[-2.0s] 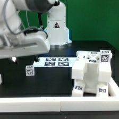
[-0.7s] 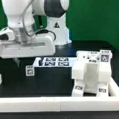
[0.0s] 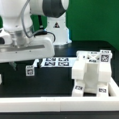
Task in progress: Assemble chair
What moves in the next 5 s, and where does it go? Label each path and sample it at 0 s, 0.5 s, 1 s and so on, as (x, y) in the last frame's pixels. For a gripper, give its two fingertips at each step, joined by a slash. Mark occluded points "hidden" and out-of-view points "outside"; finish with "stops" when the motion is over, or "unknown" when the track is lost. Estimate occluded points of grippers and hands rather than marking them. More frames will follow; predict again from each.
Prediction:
white cube nut with markers: (30, 71) (30, 71) (30, 71) (30, 71) (30, 71) hidden (31, 54) (39, 49) (60, 45) (69, 46) (79, 44)
gripper: (18, 70)/(36, 68) (24, 69)/(41, 69) (25, 67)/(41, 67) (20, 70)/(36, 71) (21, 69)/(36, 70) (25, 70)/(31, 71) (28, 50)/(36, 51) (30, 50)/(39, 50) (59, 42)/(69, 42) (64, 44)/(73, 45) (73, 41)/(83, 41)

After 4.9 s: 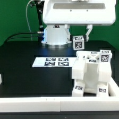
white cube nut with markers: (78, 43) (81, 47) (82, 50) (81, 52) (80, 52) (79, 53) (79, 53) (79, 53) (80, 53) (80, 54) (81, 54)
gripper: (73, 41)/(83, 41) (76, 45)/(86, 45) (77, 48)/(87, 48) (76, 50)/(85, 51) (75, 51)/(85, 51) (70, 51)/(91, 51) (68, 47)/(90, 48) (67, 48)/(89, 49) (69, 51)/(89, 52) (75, 51)/(84, 52) (77, 51)/(84, 54)

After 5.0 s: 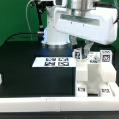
gripper: (77, 51)/(84, 54) (79, 51)/(82, 55) (76, 51)/(93, 55) (72, 53)/(94, 54) (70, 55)/(89, 55) (75, 55)/(84, 56) (80, 54)/(83, 57) (78, 53)/(86, 59) (75, 55)/(95, 58) (68, 56)/(91, 56) (75, 56)/(84, 56)

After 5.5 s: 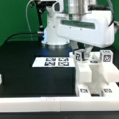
gripper: (78, 55)/(84, 58) (81, 55)/(81, 58) (78, 54)/(89, 59) (72, 56)/(93, 58) (74, 57)/(90, 58) (79, 56)/(86, 58) (83, 56)/(83, 59) (81, 55)/(86, 61) (76, 55)/(91, 60) (75, 56)/(88, 59) (80, 56)/(82, 59)

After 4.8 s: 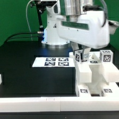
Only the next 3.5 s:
gripper: (78, 56)/(84, 59) (82, 55)/(81, 58) (83, 55)/(80, 58) (81, 54)/(82, 60) (76, 55)/(89, 60) (72, 57)/(89, 59) (77, 57)/(84, 59) (80, 56)/(81, 59)

